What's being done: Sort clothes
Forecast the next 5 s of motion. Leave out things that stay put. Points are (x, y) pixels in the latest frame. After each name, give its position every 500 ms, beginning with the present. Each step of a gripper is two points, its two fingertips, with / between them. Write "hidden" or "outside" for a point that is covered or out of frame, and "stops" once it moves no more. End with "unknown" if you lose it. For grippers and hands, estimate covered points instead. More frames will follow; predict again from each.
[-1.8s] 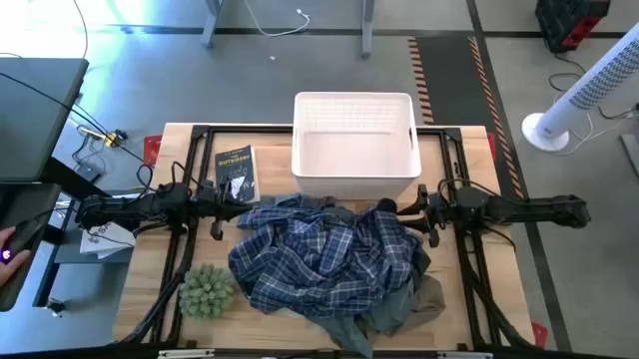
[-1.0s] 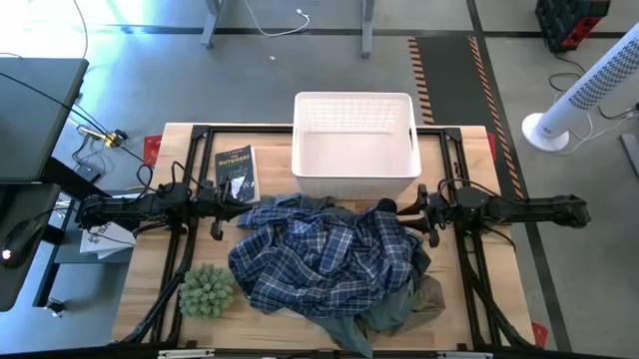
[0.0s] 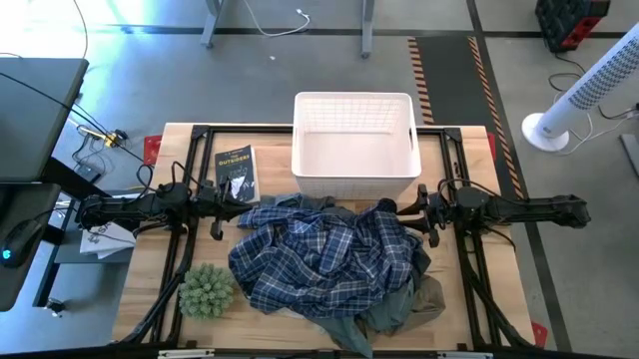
blue plaid shirt: (321, 258) (321, 258) (321, 258) (321, 258) (321, 258) (321, 258) (321, 258) (320, 258) (329, 225) (341, 182) (353, 140)
robot's right gripper: (398, 223)/(396, 215) (398, 223)/(396, 215) (396, 217)/(396, 209) (419, 194)/(414, 189) (419, 244)/(411, 234) (363, 235)/(364, 226) (344, 250)/(348, 231) (340, 252)/(340, 248) (342, 186)/(342, 186) (418, 72)/(419, 72) (387, 93)/(387, 93)

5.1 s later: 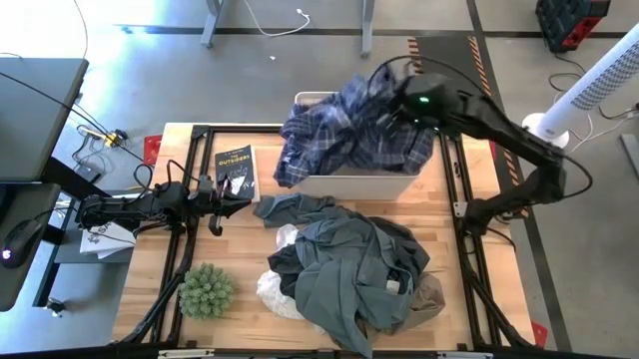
blue plaid shirt: (355, 132) (349, 147) (346, 149) (345, 149) (345, 148) (351, 142) (356, 144) (349, 152) (352, 153) (356, 158) (357, 154)
robot's right gripper: (384, 109)/(384, 109) (361, 143)/(364, 139) (343, 124)/(348, 118) (303, 173)/(306, 166) (300, 150)/(300, 150) (376, 118)/(376, 118) (395, 132)/(395, 132) (356, 160)/(356, 160) (365, 144)/(365, 144) (367, 223)/(367, 223) (373, 136)/(373, 136)

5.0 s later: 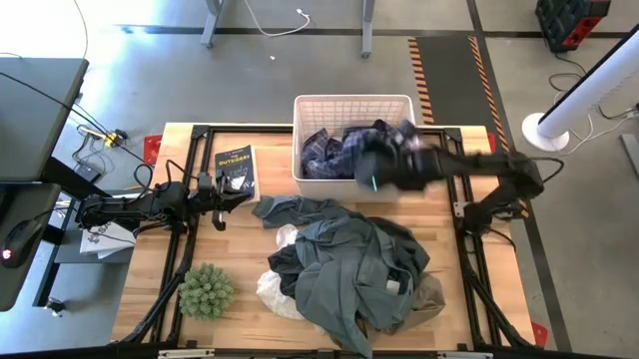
grey-green trousers: (341, 269) (341, 269) (341, 269) (341, 269) (339, 267) (350, 219) (357, 172) (347, 198) (344, 206) stops
robot's right gripper: (373, 136)/(373, 136) (391, 126)/(401, 117) (371, 204)/(375, 188) (366, 243)/(374, 233) (363, 251)/(363, 250) (371, 171)/(371, 170) (416, 43)/(417, 43) (363, 102)/(368, 97) (361, 142)/(367, 128) (372, 230)/(379, 219) (341, 224)/(352, 212)

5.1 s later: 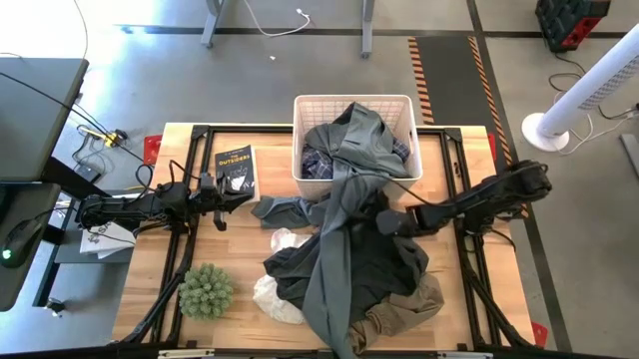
blue plaid shirt: (356, 154) (352, 153) (351, 153) (351, 153) (351, 153) (351, 155) (351, 156) (351, 156) (351, 156) (345, 157) (326, 161)
grey-green trousers: (341, 206) (336, 205) (337, 191) (357, 138) (376, 80) (367, 118) (361, 135) (357, 138) (357, 138) (347, 139) (324, 147)
white plastic basket: (356, 147) (352, 144) (351, 144) (351, 144) (351, 144) (351, 144) (351, 144) (351, 144) (351, 144) (344, 145) (323, 149)
robot's right gripper: (340, 218)/(351, 207) (320, 210)/(326, 203) (327, 182)/(327, 182) (367, 69)/(367, 69) (369, 10)/(369, 10) (329, 122)/(329, 122) (300, 145)/(302, 141) (346, 141)/(352, 133) (422, 101)/(431, 97) (398, 111)/(405, 107) (341, 125)/(346, 120)

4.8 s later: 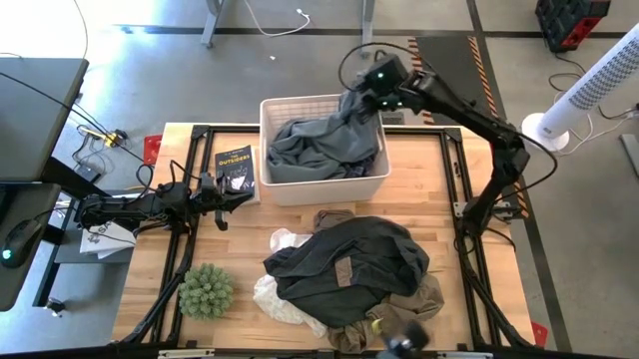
blue plaid shirt: (326, 161) hidden hidden hidden hidden hidden (357, 158) stops
grey-green trousers: (324, 144) (323, 152) (352, 150) (359, 148) (359, 143) stops
white plastic basket: (323, 149) (323, 149) (355, 145) stops
robot's right gripper: (359, 105)/(365, 101) (340, 156)/(344, 151) (381, 143)/(387, 138) (365, 133)/(371, 129) (318, 148)/(323, 144) (320, 131)/(325, 126) (356, 223)/(358, 214) (342, 298)/(341, 287) (340, 281)/(341, 261) (346, 280)/(342, 264) (341, 265)/(341, 264)

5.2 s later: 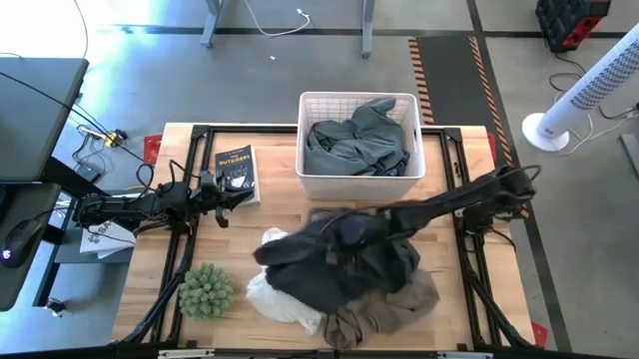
black garment: (339, 262) (341, 167) (369, 76) (374, 117) (368, 135) (377, 137) (373, 134) (375, 134) stops
brown shirt: (368, 285) (338, 240) (342, 182) (344, 185) (344, 191) (345, 191) (345, 191) (346, 191) (348, 190) (351, 191) (354, 192)
robot's left gripper: (252, 190)/(252, 191) (252, 190)/(252, 190) (252, 190)/(252, 190) (252, 190)/(252, 190) (252, 190)/(252, 191) (253, 192)/(253, 192) (239, 162)/(239, 162) (262, 157)/(265, 160) (291, 143)/(292, 145) (324, 93)/(324, 93) (349, 130)/(350, 131)
robot's right gripper: (329, 248)/(329, 247) (343, 143)/(343, 142) outside (360, 128)/(360, 127) (357, 154)/(358, 152) (364, 137)/(368, 128) (388, 160)/(393, 150) (397, 195)/(401, 186) (397, 216)/(402, 207) (387, 168)/(392, 161) (371, 121)/(375, 118)

